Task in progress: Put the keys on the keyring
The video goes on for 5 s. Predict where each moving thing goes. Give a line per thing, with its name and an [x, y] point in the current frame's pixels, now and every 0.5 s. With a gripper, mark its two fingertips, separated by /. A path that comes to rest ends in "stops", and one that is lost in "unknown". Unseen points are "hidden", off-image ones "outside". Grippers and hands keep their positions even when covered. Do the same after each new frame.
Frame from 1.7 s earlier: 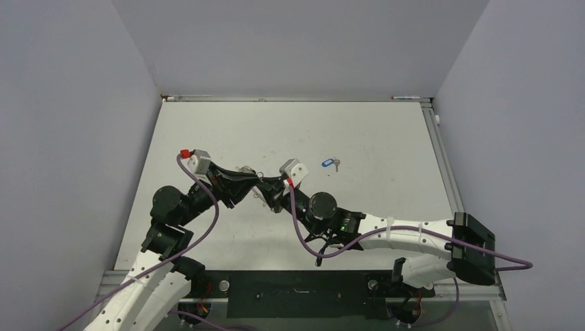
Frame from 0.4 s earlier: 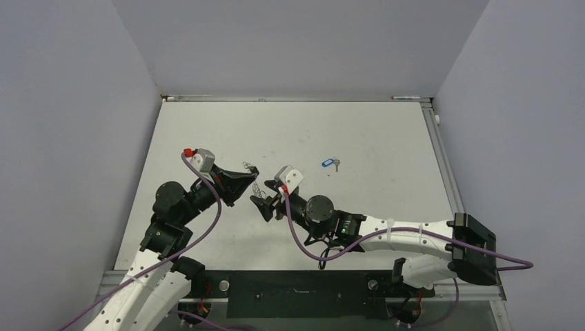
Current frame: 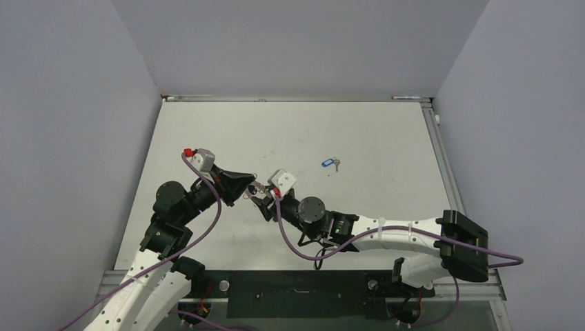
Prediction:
large metal keyring: [257, 189] [257, 186] [258, 183] [261, 186] [269, 200] [277, 213] [281, 221] stops
key with black tag: [253, 189] [255, 182] [258, 176] hidden hidden hidden [277, 208] [278, 206] stops
robot's left gripper: [253, 175]/[254, 175] [253, 176]/[255, 177] [255, 176]/[256, 177] [258, 177]/[259, 178] [260, 186]/[261, 187] [269, 195]/[270, 196] [274, 202]/[275, 203] [275, 203]/[276, 204] [276, 203]/[277, 204] [276, 202]/[277, 204] [270, 195]/[276, 206]
robot's right gripper: [252, 197]/[260, 188] [260, 191]/[262, 188] [265, 189]/[267, 187] [267, 191]/[270, 188] [273, 192]/[283, 179] [283, 199]/[286, 184] [280, 211]/[280, 198] [278, 208]/[277, 199] stops

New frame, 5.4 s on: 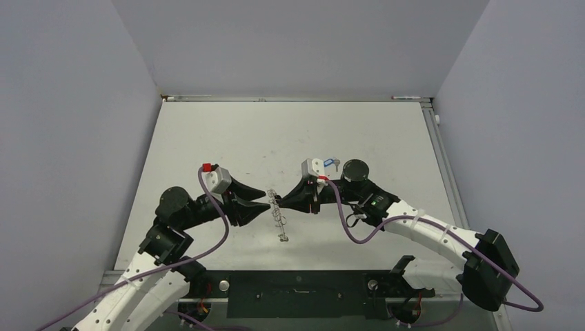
large metal keyring: [277, 216] [276, 219] [276, 222] [275, 224] [277, 224] [278, 224] [278, 224] [277, 223] [273, 216] [267, 210] [266, 209]
key with black tag: [278, 198] [279, 201] [279, 204] [279, 207] [278, 207] [277, 207] [277, 206] [278, 205] [275, 199] [264, 194] [260, 194]
robot's left gripper: [266, 193]/[270, 204] [272, 200]/[274, 208] [275, 204]/[276, 210] [276, 209]/[276, 213] [276, 209]/[276, 215] [275, 209]/[275, 217] [276, 210]/[276, 213] [276, 209]/[276, 210] [270, 201]/[270, 202] [261, 194]/[262, 195] [258, 194]/[259, 195]
robot's right gripper: [279, 205]/[279, 202] [278, 210]/[278, 207] [278, 213]/[277, 210] [278, 213]/[277, 210] [277, 214]/[277, 211] [279, 213]/[279, 210] [279, 213]/[278, 210] [277, 214]/[277, 210] [286, 193]/[292, 174] [318, 142]/[342, 143] [333, 137]/[352, 145]

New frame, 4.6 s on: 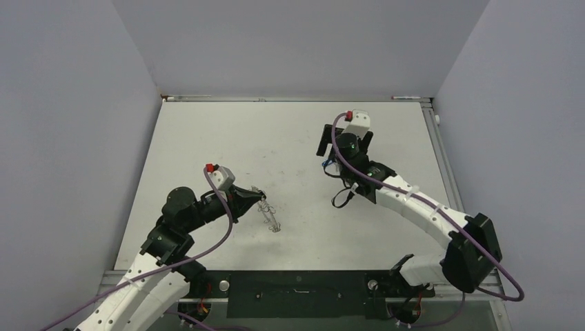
key with blue tag: [331, 164] [331, 164] [331, 164] [331, 164] [331, 164] [326, 165] [308, 173] [297, 179] [298, 181] stops
robot's right gripper: [324, 140]/[350, 144] [331, 140]/[349, 147] [333, 152]/[345, 157] [331, 155]/[340, 159] [333, 157]/[337, 159] [332, 158]/[334, 159] [309, 172]/[311, 172] [295, 176]/[302, 173] [294, 171]/[308, 172] [295, 178]/[305, 180] [300, 179]/[302, 180]

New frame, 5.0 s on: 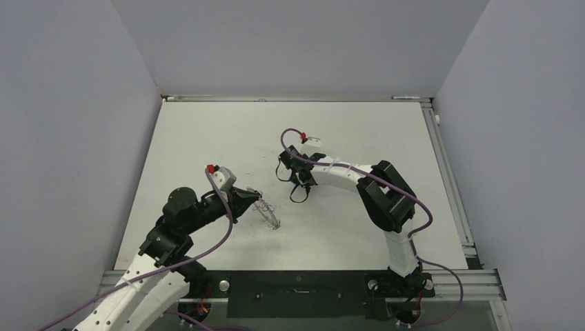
key with blue tag: [299, 185] [293, 199] [287, 212] [290, 213] [291, 213] [291, 212] [292, 212] [292, 213] [292, 213] hidden [293, 216]
robot's right gripper: [300, 179]/[302, 180] [295, 187]/[297, 187] [292, 208]/[294, 207] [290, 212]/[302, 204] [300, 199]/[317, 191] [298, 213]/[308, 207] [296, 217]/[303, 213] [296, 214]/[300, 211] [297, 214]/[299, 212] [296, 210]/[298, 208] [289, 213]/[290, 211]

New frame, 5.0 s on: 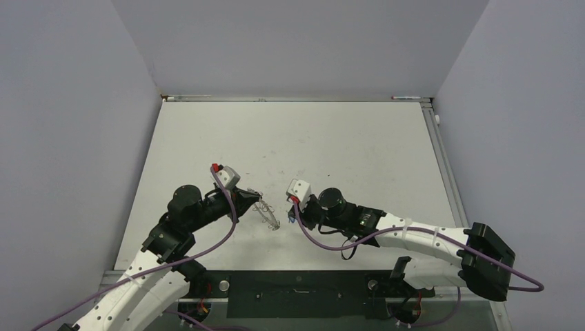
key with blue tag: [292, 217] [293, 209] [287, 194] [282, 193] [275, 200] [270, 204] stops
robot's right gripper: [289, 213]/[290, 211] [291, 208]/[292, 206] [286, 189]/[287, 186] [281, 190]/[283, 187] [273, 196]/[273, 193] stops

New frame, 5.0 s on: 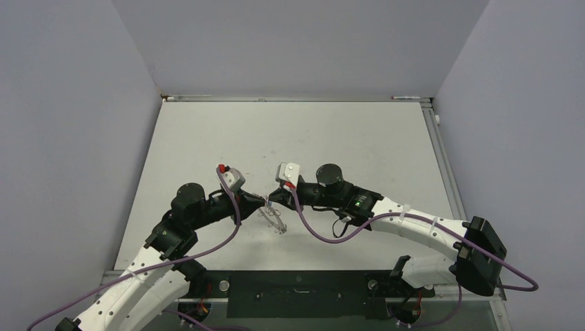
large metal keyring: [271, 215] [271, 214] [272, 214] [272, 215] [255, 203] [248, 200] [248, 199] [247, 198] [251, 201] stops
key with blue tag: [269, 202] [269, 202] [273, 202] [275, 193] [276, 192] [276, 193] [276, 194] hidden hidden hidden hidden
robot's left gripper: [264, 200]/[265, 202] [263, 200]/[264, 201] [263, 200]/[264, 201] [263, 200]/[264, 201] [247, 189]/[248, 190] [239, 184]/[240, 185] stops
robot's right gripper: [269, 198]/[270, 195] [269, 197]/[270, 194] [271, 194]/[272, 190] [273, 189]/[276, 181] [282, 179]/[296, 170] [268, 186]/[282, 179] [268, 191]/[279, 188] [270, 191]/[272, 190] [282, 198]/[284, 197] [290, 206]/[299, 200] [299, 210]/[306, 206]

